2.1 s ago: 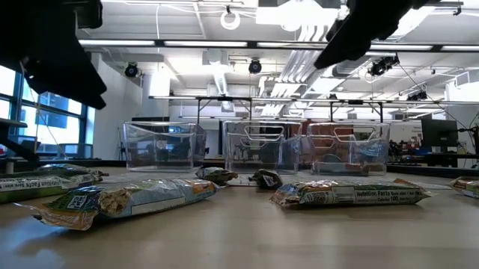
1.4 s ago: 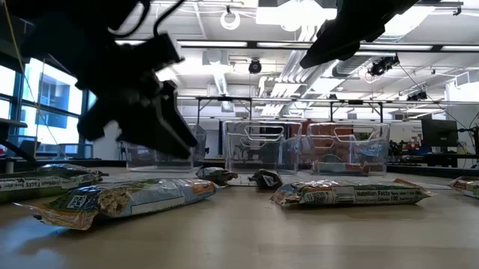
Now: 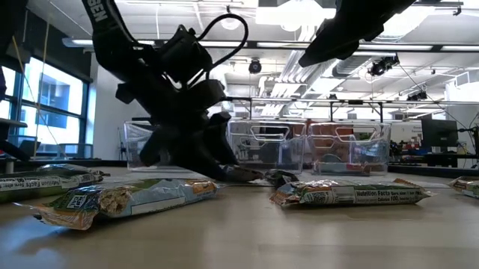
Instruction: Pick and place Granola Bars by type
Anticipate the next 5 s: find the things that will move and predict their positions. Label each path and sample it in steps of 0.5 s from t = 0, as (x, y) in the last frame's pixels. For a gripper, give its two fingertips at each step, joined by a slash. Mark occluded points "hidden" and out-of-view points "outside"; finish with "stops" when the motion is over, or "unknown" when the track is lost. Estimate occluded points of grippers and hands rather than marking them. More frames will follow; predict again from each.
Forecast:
green wrapped granola bar: (234, 174) (238, 169) (270, 114) (259, 107) (252, 139) (255, 153) (257, 165) stops
robot's left gripper: (237, 171)/(225, 181) (236, 170)/(234, 173) (267, 114)/(267, 114) (247, 108)/(249, 109) (253, 134)/(255, 134) (247, 140)/(253, 142) (205, 75)/(209, 70) (145, 33)/(143, 23) (65, 126)/(50, 120) (79, 164)/(63, 164) (80, 182)/(65, 183)
robot's right gripper: (307, 56)/(301, 63) (307, 56)/(301, 63) (307, 56)/(301, 63) (310, 54)/(304, 62) (311, 56)/(305, 64) (310, 55)/(304, 63) (304, 47)/(299, 56) (304, 46)/(299, 56) (303, 46)/(298, 55) (300, 43)/(296, 53) (300, 42)/(295, 52)

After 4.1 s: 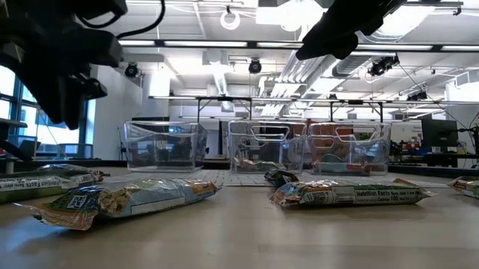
green wrapped granola bar: (69, 172) (70, 173) (81, 173) (105, 173) (116, 173) (120, 166) (156, 148) (209, 127) (262, 105) (253, 146) (254, 152)
robot's left gripper: (74, 128)/(60, 122) (75, 172)/(59, 172) (83, 182)/(69, 183) (129, 173)/(123, 171) (112, 177)/(100, 175) (111, 186)/(99, 187) (184, 117)/(180, 115) (257, 37)/(259, 36) (264, 104)/(267, 104) (255, 141)/(258, 141) (255, 146)/(259, 146)
robot's right gripper: (303, 45)/(298, 55) (300, 42)/(296, 52) (300, 42)/(295, 52) (300, 42)/(295, 52) (299, 40)/(294, 50) (298, 40)/(294, 50) (298, 39)/(293, 49) (300, 38)/(295, 49) (304, 46)/(298, 55) (309, 53)/(302, 61) (309, 53)/(303, 61)

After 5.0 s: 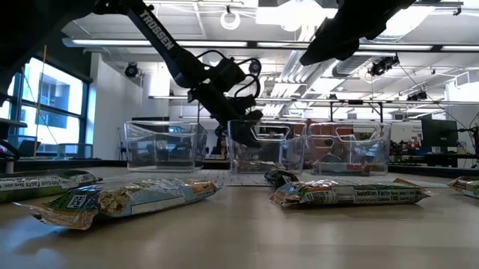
green and orange granola bar: (351, 194) (351, 194) (351, 194) (351, 194) (351, 194) (338, 163) (323, 126) (307, 88) (283, 115) (259, 141) (254, 160)
robot's left gripper: (255, 146)/(259, 146) (252, 136)/(260, 134) (251, 54)/(257, 45) (248, 21)/(252, 9) (252, 3)/outside outside outside outside outside outside outside
robot's right gripper: (309, 53)/(303, 61) (309, 53)/(303, 61) (455, 83)/(410, 90) (379, 168)/(346, 164) (347, 168)/(315, 161) (351, 180)/(319, 173) (345, 218)/(318, 205) (289, 89)/(284, 91) (254, 74)/(257, 75) (250, 134)/(253, 134) (236, 109)/(240, 108)

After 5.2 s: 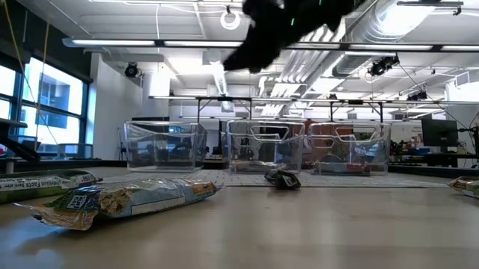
light blue and orange granola bar: (122, 200) (122, 200) (122, 200) (123, 200) (127, 200) (193, 89) (258, 85) (259, 140) (260, 165) stops
robot's right gripper: (223, 67)/(223, 71) (183, 19)/(168, 23) (123, 155)/(105, 150) (147, 185)/(118, 173) (186, 234)/(161, 218) (193, 99)/(186, 97) (255, 87)/(255, 86) (254, 134)/(255, 134) (246, 129)/(247, 127) (271, 43)/(257, 46) (454, 137)/(418, 137)

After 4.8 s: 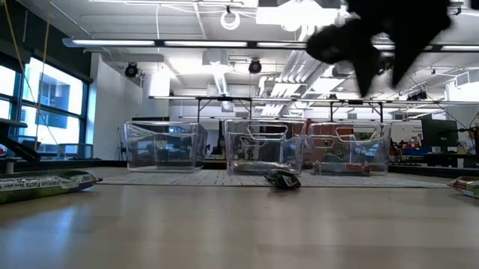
green and orange granola bar: (469, 187) (469, 187) (471, 187) (440, 187) (424, 188) (433, 188) (443, 190) (443, 190) (438, 189) (432, 187) (427, 186)
robot's right gripper: (389, 88)/(365, 94) outside/(474, 161) outside (435, 185)/(388, 171) (398, 180)/(373, 170) (399, 182)/(386, 178) (411, 161)/(407, 166) (441, 156)/(453, 163) (414, 178)/(430, 180) (389, 177)/(407, 178) (365, 182)/(382, 183)

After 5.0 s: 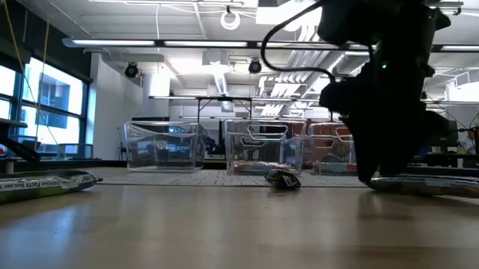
green and orange granola bar: (427, 186) (409, 185) (380, 173) (305, 119) (249, 100) (257, 157) (258, 164) stops
dark wrapped granola bar: (282, 179) (282, 179) (281, 179) (274, 178) stops
robot's right gripper: (365, 182)/(382, 183) (360, 184)/(369, 185) (323, 168)/(325, 170) (295, 141)/(295, 141) (258, 58)/(258, 58) (262, 104)/(262, 104) (240, 83)/(242, 84) (252, 91)/(246, 91) (273, 119)/(258, 119) (261, 167)/(245, 164) (276, 191)/(259, 184)

